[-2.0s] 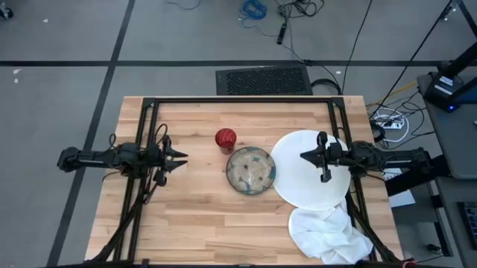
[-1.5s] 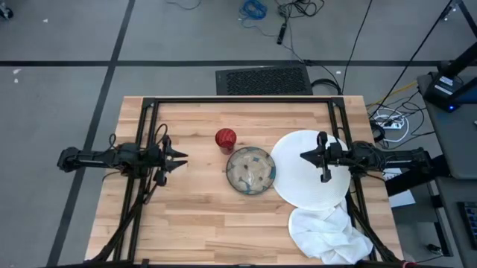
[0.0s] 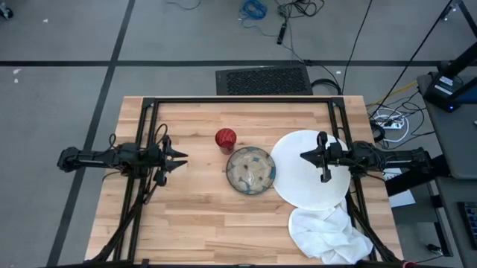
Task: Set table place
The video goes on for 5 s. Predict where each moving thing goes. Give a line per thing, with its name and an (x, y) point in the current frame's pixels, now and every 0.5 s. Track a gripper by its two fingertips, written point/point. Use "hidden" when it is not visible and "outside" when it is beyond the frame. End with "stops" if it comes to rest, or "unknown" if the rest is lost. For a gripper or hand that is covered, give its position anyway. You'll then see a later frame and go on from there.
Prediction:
robot's left gripper: (189, 157)/(188, 162) (189, 157)/(188, 162) (188, 157)/(188, 161) (185, 147)/(186, 152) stops
robot's right gripper: (299, 155)/(299, 155) (300, 155)/(300, 155) (300, 152)/(300, 152) (289, 146)/(289, 146) (257, 144)/(258, 143) (229, 146)/(231, 135) (219, 149)/(220, 139) (222, 150)/(224, 140) (223, 153)/(224, 143) (222, 150)/(223, 146) (227, 144)/(227, 144)

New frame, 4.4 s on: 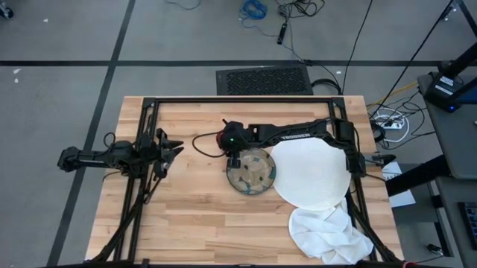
red cup: (227, 141) (229, 139) hidden hidden hidden hidden hidden (297, 114) stops
robot's left gripper: (184, 144)/(184, 149) (184, 144)/(184, 149) (185, 145)/(185, 149) (185, 145)/(185, 149) (185, 145)/(185, 149) (185, 145)/(185, 149) (185, 145)/(185, 149) (185, 145)/(185, 149) (186, 147)/(186, 151) (184, 138)/(185, 141) (192, 138)/(193, 141)
robot's right gripper: (222, 150)/(223, 145) (225, 147)/(225, 147) (255, 122)/(255, 122) (284, 110)/(284, 110) (291, 116)/(291, 116) (293, 118)/(293, 118) (292, 119)/(294, 117) (285, 110)/(290, 105) (264, 135)/(267, 129) (251, 180)/(251, 171) (251, 196)/(252, 188)

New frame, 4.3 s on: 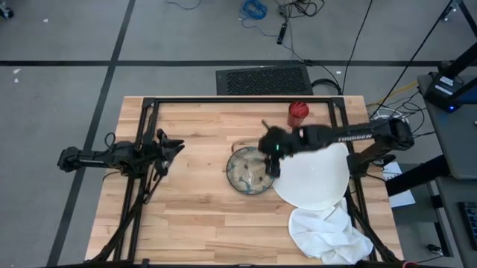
patterned ceramic plate: (250, 170) (250, 170) (250, 170) (250, 170) (250, 168) (253, 163) (262, 151) (268, 134) (269, 126) (270, 118) (269, 120)
round white placemat: (310, 170) (310, 170) (310, 170) (310, 170) (310, 170) (310, 170) (310, 170) (310, 170) (310, 170) (309, 170) (297, 169)
robot's left gripper: (185, 143)/(185, 146) (188, 137)/(190, 140) (195, 139)/(197, 142) (198, 140)/(199, 143) (198, 140)/(199, 144) (198, 141)/(200, 145) (209, 150)/(211, 154) (239, 163)/(239, 168) (266, 171)/(266, 176) (279, 174)/(279, 178) (273, 171)/(274, 175)
robot's right gripper: (259, 163)/(260, 154) (249, 192)/(249, 183) (256, 197)/(256, 189) (256, 190)/(256, 183) (255, 186)/(255, 186) (252, 186)/(252, 186) (262, 168)/(262, 168) (263, 154)/(263, 154) (267, 146)/(267, 146) (268, 137)/(268, 137) (266, 137)/(266, 137)

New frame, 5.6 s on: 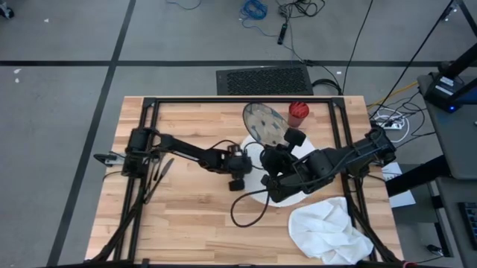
patterned ceramic plate: (268, 126) (259, 140) (257, 151) (258, 155) (251, 158) (244, 161) (241, 159) (244, 161) (244, 162) stops
round white placemat: (279, 167) (257, 160) (247, 159) (247, 162) (245, 166) (243, 170) (242, 169) (244, 170) stops
robot's left gripper: (239, 166)/(239, 170) (214, 161)/(214, 165) (210, 163)/(211, 167) (212, 176)/(212, 181) (215, 180)/(215, 184) (213, 179)/(213, 184) (204, 179)/(204, 184) (202, 179)/(203, 183) (203, 179)/(203, 183) (201, 178)/(202, 183) (205, 170)/(206, 175)
robot's right gripper: (265, 145)/(265, 145) (256, 159)/(256, 159) (255, 170)/(255, 170) (258, 176)/(258, 176) (251, 179)/(251, 179) (244, 178)/(244, 178) (243, 178)/(243, 178) (246, 180)/(246, 180) (248, 185)/(247, 183) (252, 187)/(251, 178) (250, 180)/(251, 172)

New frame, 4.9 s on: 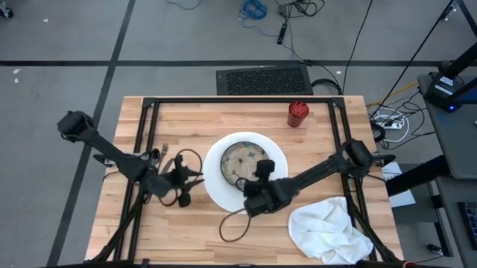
robot's left gripper: (204, 175)/(205, 180) (210, 162)/(211, 166) (210, 161)/(213, 164) (211, 161)/(213, 164) (211, 160)/(213, 164) (218, 160)/(219, 164) (208, 161)/(209, 165) (207, 164)/(208, 168) (207, 167)/(208, 171) (209, 179)/(209, 184) (210, 205)/(208, 210)
robot's right gripper: (253, 180)/(255, 172) (242, 180)/(243, 172) (238, 186)/(238, 178) (240, 190)/(241, 182) (245, 191)/(245, 183) (263, 208)/(263, 199) (272, 201)/(273, 193) (283, 191)/(284, 184) (276, 189)/(278, 182) (277, 212)/(278, 203) (297, 251)/(299, 242)

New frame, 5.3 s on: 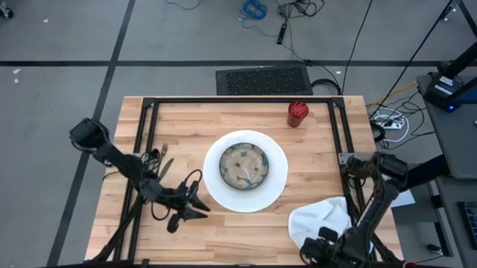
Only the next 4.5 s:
white cloth napkin: (329, 232) (329, 232) (328, 231) (327, 230) (329, 229) (332, 230) (331, 230) (328, 229) (326, 229) (315, 223)
robot's left gripper: (210, 213)/(207, 218) (212, 216)/(210, 221) (213, 214)/(211, 219) (224, 194)/(224, 199) (265, 201)/(265, 207) (295, 198)/(295, 210) (303, 197)/(302, 210) (305, 200)/(305, 212) (299, 207)/(299, 207) (273, 185)/(273, 185)
robot's right gripper: (311, 264)/(313, 254) (313, 261)/(315, 252) (316, 254)/(316, 254) (305, 221)/(305, 221) (316, 230)/(316, 230) (323, 233)/(323, 233) (318, 234)/(318, 234) (316, 239)/(316, 239) (317, 235)/(317, 235) (319, 228)/(319, 228)

